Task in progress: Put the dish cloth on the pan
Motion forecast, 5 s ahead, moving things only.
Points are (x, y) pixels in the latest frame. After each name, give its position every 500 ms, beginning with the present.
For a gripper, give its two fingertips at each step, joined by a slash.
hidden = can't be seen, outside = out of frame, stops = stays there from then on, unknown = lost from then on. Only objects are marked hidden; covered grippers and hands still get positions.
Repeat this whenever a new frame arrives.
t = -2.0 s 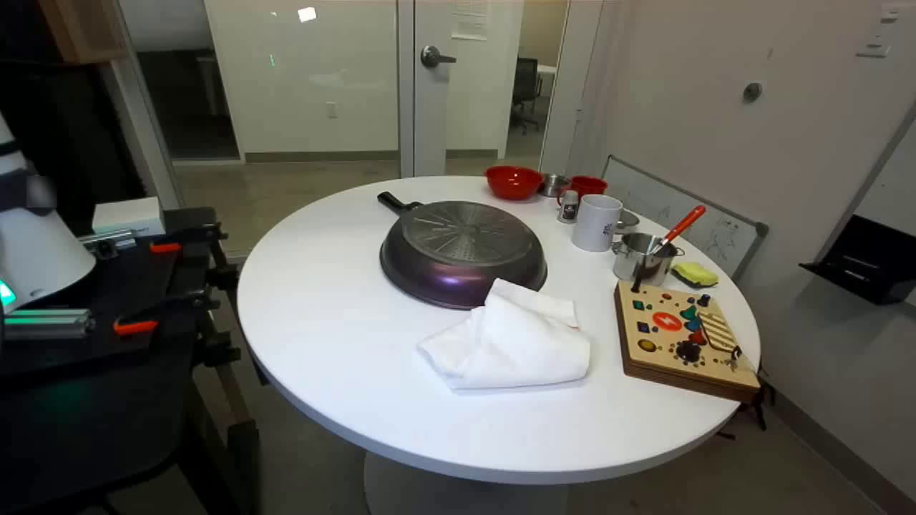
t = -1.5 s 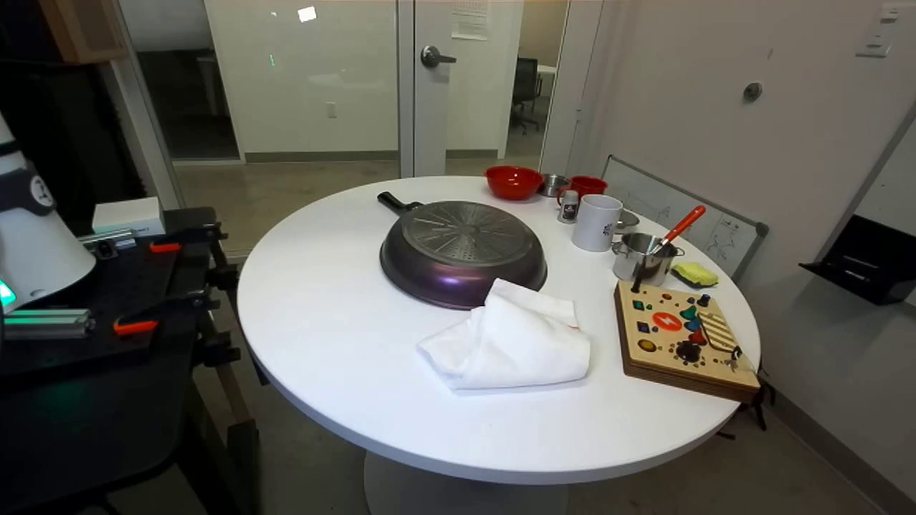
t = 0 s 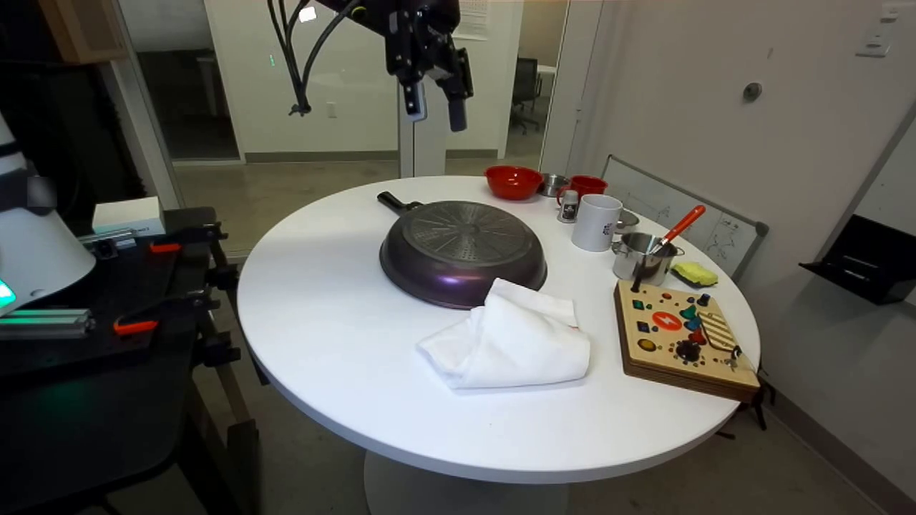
gripper: (423, 121)/(461, 131) (424, 119)/(461, 129) (422, 122)/(461, 131) (419, 159)/(472, 164) (477, 194)/(535, 186) (518, 230)/(579, 219) (522, 265)/(587, 264) (512, 268)/(577, 279) (506, 273)/(570, 285) (492, 275)/(552, 287) (477, 293)/(536, 308)

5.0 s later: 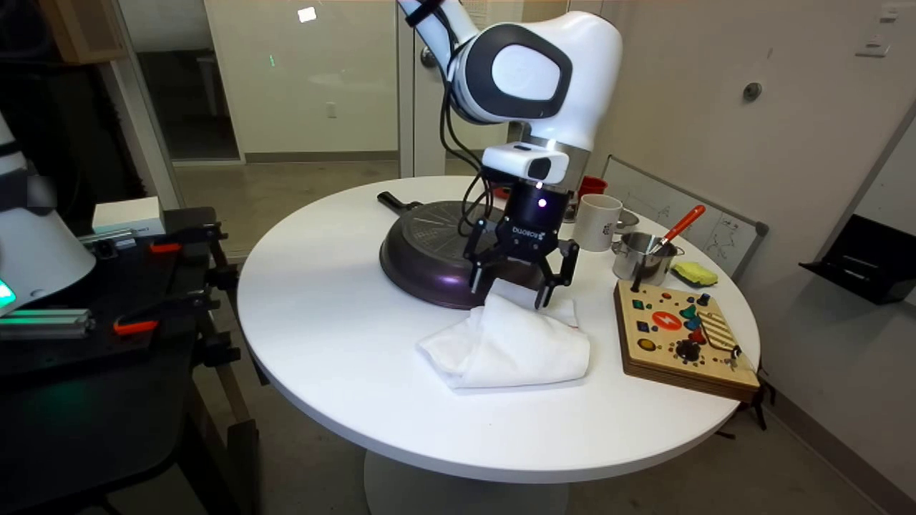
white dish cloth: (510, 340) (506, 343) (513, 330) (521, 316) (532, 296) (528, 244) (498, 220) (472, 211) (459, 210) (448, 211) (445, 216)
gripper: (477, 293)/(536, 308) (470, 311)/(523, 325) (487, 324)/(507, 329) (517, 317)/(521, 318) (548, 256)/(552, 257) (542, 189)/(545, 189) (498, 157)/(501, 157) (458, 148)/(460, 148) (437, 145)/(440, 145) (433, 154)/(435, 154) (429, 163)/(432, 162)

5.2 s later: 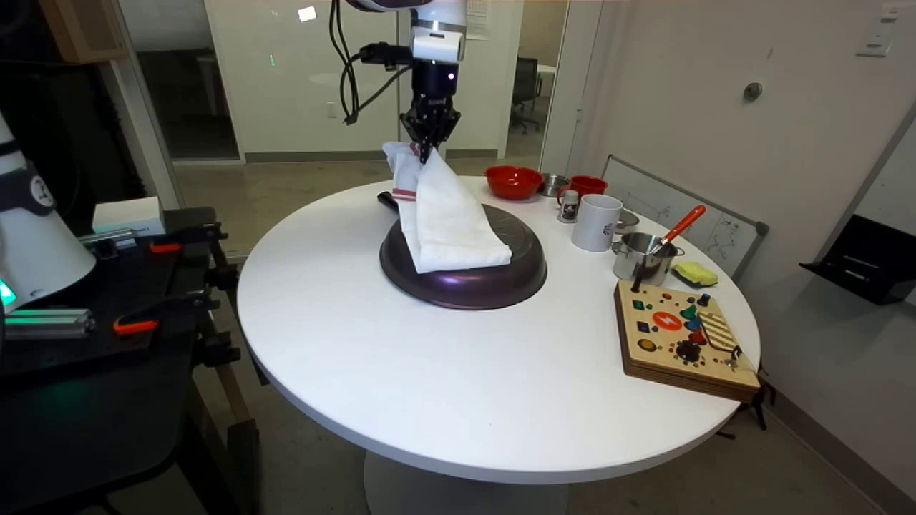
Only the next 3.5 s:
gripper: (428, 167)/(430, 166) (417, 174)/(434, 170) (412, 164)/(444, 157) (422, 165)/(447, 158) (446, 182)/(455, 172) (477, 174)/(469, 154) (491, 157)/(466, 135) (517, 148)/(485, 133)

